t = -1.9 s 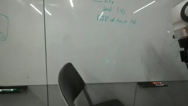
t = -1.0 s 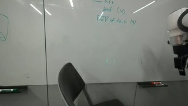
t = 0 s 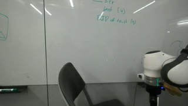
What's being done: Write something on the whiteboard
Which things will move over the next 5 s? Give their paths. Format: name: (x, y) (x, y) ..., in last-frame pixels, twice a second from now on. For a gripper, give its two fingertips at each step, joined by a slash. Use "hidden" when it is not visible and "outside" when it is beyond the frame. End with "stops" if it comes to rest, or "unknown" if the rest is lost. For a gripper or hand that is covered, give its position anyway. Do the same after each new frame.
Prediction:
whiteboard marker: hidden hidden hidden hidden hidden hidden hidden (149, 90) (153, 79) (158, 64) (158, 57)
gripper: (152, 104)/outside outside outside outside outside outside outside (151, 95)/(152, 97) (162, 77)/(162, 78) (164, 63)/(162, 65) (163, 58)/(161, 59)

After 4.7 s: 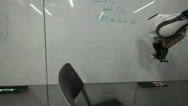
whiteboard marker: (159, 59) (157, 56) (155, 53) (154, 52) (154, 52) (152, 52) (152, 52) (158, 50) (160, 53) (157, 55) (157, 55)
gripper: (164, 60)/(162, 62) (162, 57)/(160, 58) (159, 54)/(157, 55) (158, 54)/(156, 55) (158, 53)/(156, 55) (156, 54)/(154, 55) (155, 53)/(153, 54) (163, 51)/(161, 52) (164, 55)/(162, 56) (162, 56)/(160, 57) (161, 55)/(159, 56)

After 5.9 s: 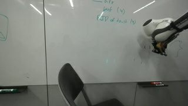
whiteboard marker: (159, 53) (154, 53) (149, 54) (144, 55) (145, 58) (148, 58) (151, 59) (155, 58) (151, 57) (143, 55) (143, 52)
gripper: (164, 53)/(162, 54) (162, 61)/(161, 63) (152, 58)/(150, 60) (148, 55)/(146, 56) (149, 57)/(148, 59) (152, 59)/(151, 61) (156, 59)/(155, 60) (161, 58)/(159, 59) (155, 58)/(154, 60) (149, 56)/(147, 57) (146, 53)/(144, 54)

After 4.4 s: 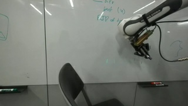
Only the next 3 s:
whiteboard marker: (143, 56) (143, 53) (140, 54) (134, 66) (127, 85) (122, 98) (119, 105)
gripper: (149, 57)/(147, 58) (147, 53)/(145, 54) (142, 56)/(140, 57) (136, 70)/(135, 71) (129, 90)/(128, 91) outside outside

